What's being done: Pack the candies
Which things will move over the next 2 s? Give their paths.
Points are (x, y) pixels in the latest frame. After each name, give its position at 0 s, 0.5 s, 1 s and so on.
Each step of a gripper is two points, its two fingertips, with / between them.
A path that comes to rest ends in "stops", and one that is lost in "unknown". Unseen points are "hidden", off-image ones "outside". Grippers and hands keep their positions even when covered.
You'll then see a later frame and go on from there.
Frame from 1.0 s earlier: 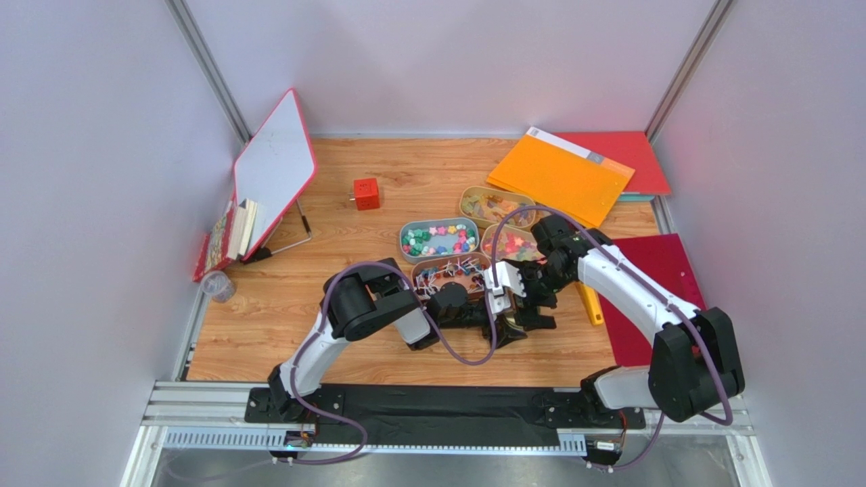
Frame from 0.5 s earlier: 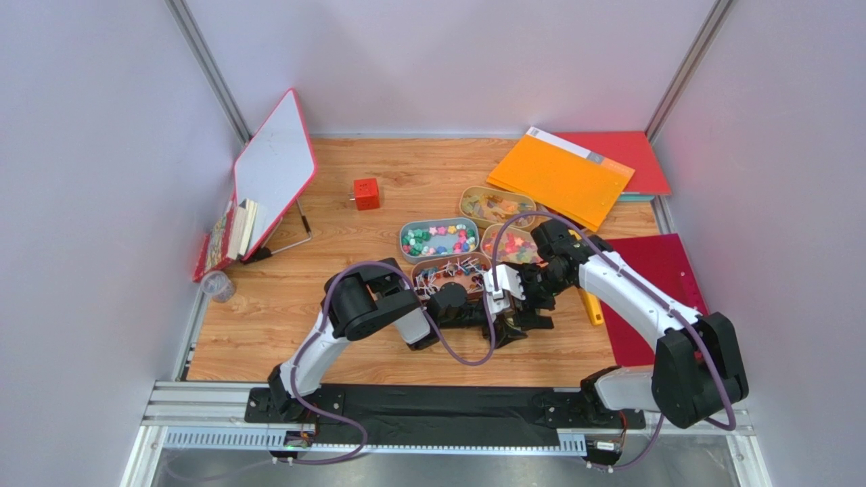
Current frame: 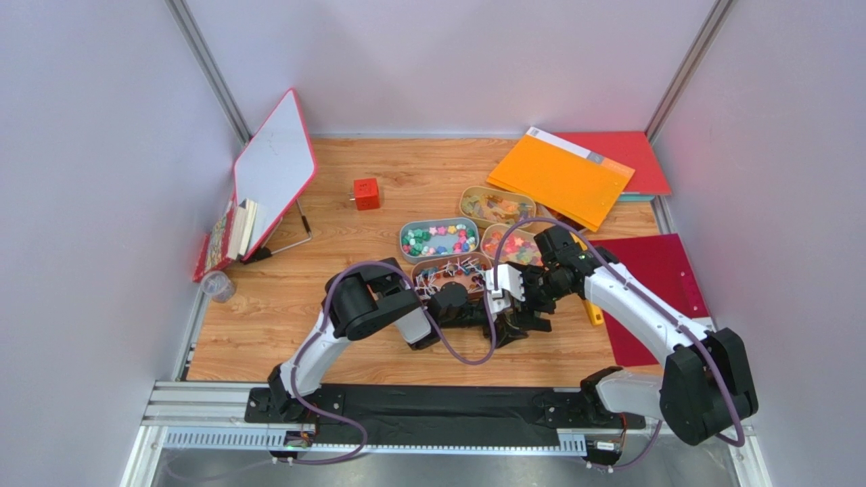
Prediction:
robot's left gripper: (518, 304)/(525, 335) (520, 303)/(526, 335) (517, 301)/(525, 335) (495, 313)/(502, 349) (479, 265)/(487, 305)
robot's right gripper: (522, 328)/(518, 294) (522, 329)/(521, 293) (522, 322)/(522, 284) (527, 309)/(532, 270) (551, 254)/(588, 233)

